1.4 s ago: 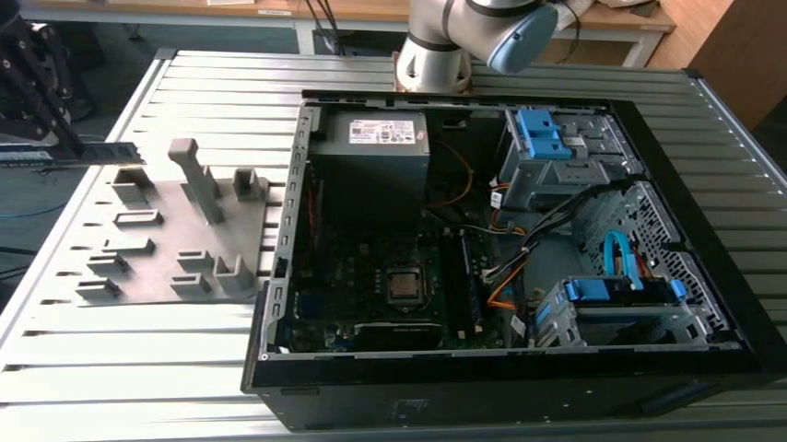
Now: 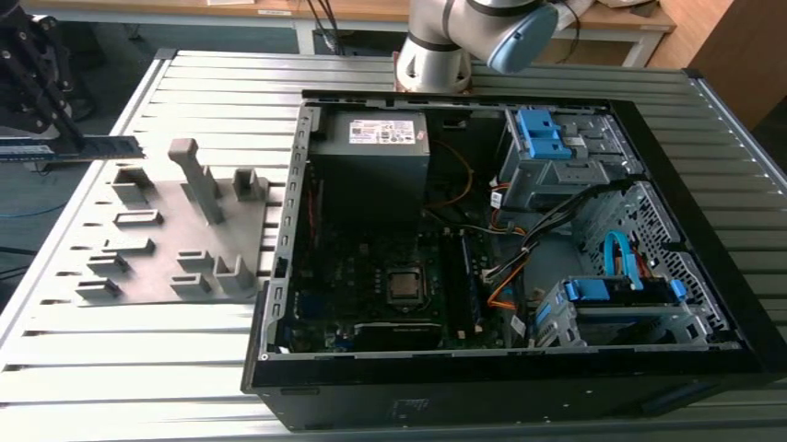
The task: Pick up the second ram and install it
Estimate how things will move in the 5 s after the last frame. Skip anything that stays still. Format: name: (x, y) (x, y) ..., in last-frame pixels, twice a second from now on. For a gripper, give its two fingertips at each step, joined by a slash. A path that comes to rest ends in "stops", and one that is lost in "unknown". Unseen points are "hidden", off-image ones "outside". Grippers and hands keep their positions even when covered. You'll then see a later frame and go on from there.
blue RAM stick: (61, 149) (85, 149) (109, 150) (131, 150) (153, 150) (173, 150) (194, 150) (218, 151) (242, 151) (267, 151) (290, 151)
gripper: (74, 146)/(72, 148) (99, 146)/(97, 149) (123, 146)/(122, 149) (146, 147)/(145, 150) (167, 147)/(166, 150) (185, 147)/(184, 150) (205, 148)/(205, 151) (229, 148)/(228, 151) (253, 149)/(252, 151) (278, 149)/(277, 152) (301, 149)/(301, 152)

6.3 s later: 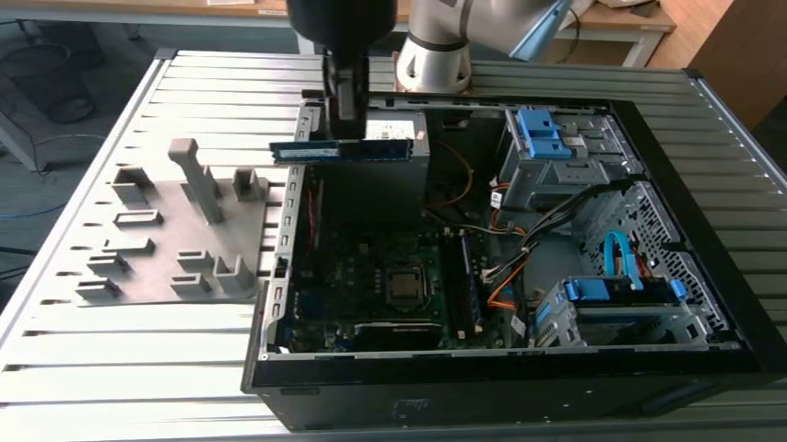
blue RAM stick: (342, 152) (362, 153) (382, 153) (402, 153) (420, 153) (437, 153) (455, 154) (474, 155) (493, 155) (507, 155) (506, 157)
gripper: (351, 150)/(351, 153) (370, 150)/(370, 153) (390, 151)/(390, 153) (411, 151)/(411, 154) (429, 151)/(429, 154) (446, 151)/(446, 154) (462, 152)/(463, 154) (480, 152)/(481, 155) (501, 152)/(502, 155) (513, 152)/(514, 155) (513, 153)/(514, 156)

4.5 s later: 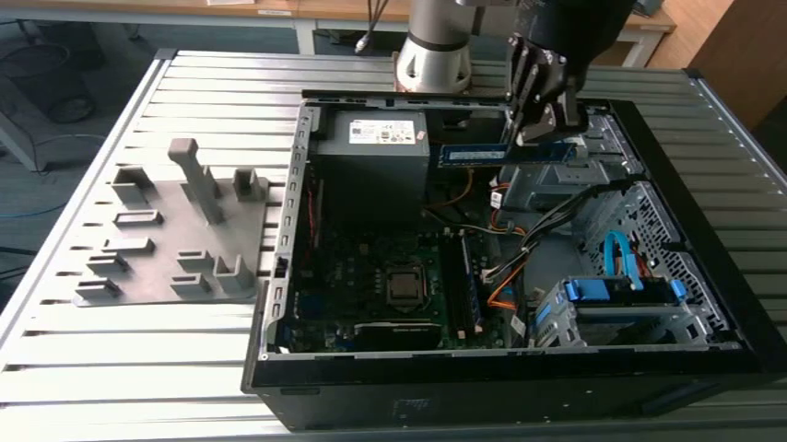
blue RAM stick: (507, 155) (506, 157) (503, 162) (498, 171) (495, 176) (493, 182) (491, 188) (488, 194) (486, 200) (483, 205) (482, 208)
gripper: (513, 152)/(514, 155) (513, 153)/(514, 156) (509, 160)/(510, 163) (505, 168)/(506, 171) (503, 174)/(504, 177) (500, 181)/(501, 183) (498, 186)/(499, 189) (496, 191)/(497, 194) (495, 196)/(496, 198) (492, 202)/(493, 205) (491, 206)/(492, 209)

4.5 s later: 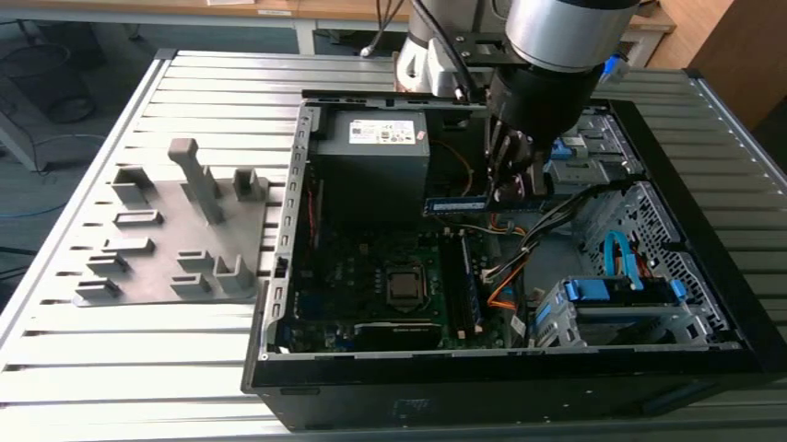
blue RAM stick: (483, 205) (482, 208) (480, 212) (480, 215) (478, 219) (477, 222) (475, 225) (473, 228) (464, 233) (456, 239) (449, 247)
gripper: (492, 202)/(493, 205) (491, 206)/(492, 209) (489, 210)/(490, 213) (488, 214)/(489, 216) (487, 217)/(488, 220) (486, 220)/(486, 222) (485, 223)/(485, 226) (483, 226)/(484, 229) (475, 230)/(476, 232) (464, 237)/(464, 239) (457, 245)/(458, 248)

